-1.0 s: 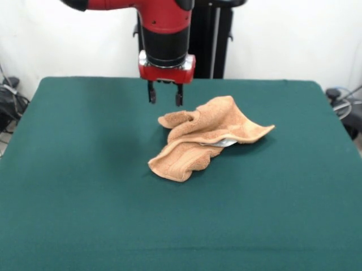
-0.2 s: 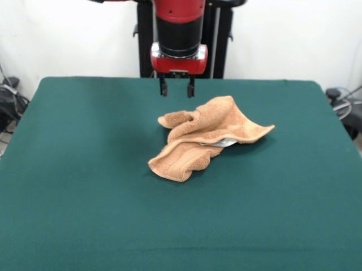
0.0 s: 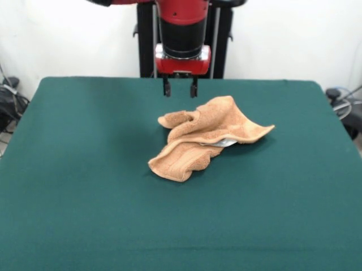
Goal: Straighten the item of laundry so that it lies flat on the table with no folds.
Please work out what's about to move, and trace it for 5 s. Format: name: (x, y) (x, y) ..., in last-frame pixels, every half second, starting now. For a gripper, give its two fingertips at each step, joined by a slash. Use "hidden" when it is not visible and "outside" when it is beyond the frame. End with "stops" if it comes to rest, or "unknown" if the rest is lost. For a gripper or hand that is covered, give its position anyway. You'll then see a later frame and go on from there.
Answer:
orange towel: (207, 136) (207, 136) (208, 137) (208, 138) (208, 138) (208, 141) stops
gripper: (189, 98)/(170, 98) (200, 105)/(181, 106) (213, 111)/(195, 112) (213, 113)/(195, 113) (214, 113)/(196, 114) (220, 124)/(202, 125) (222, 129)/(204, 131) stops

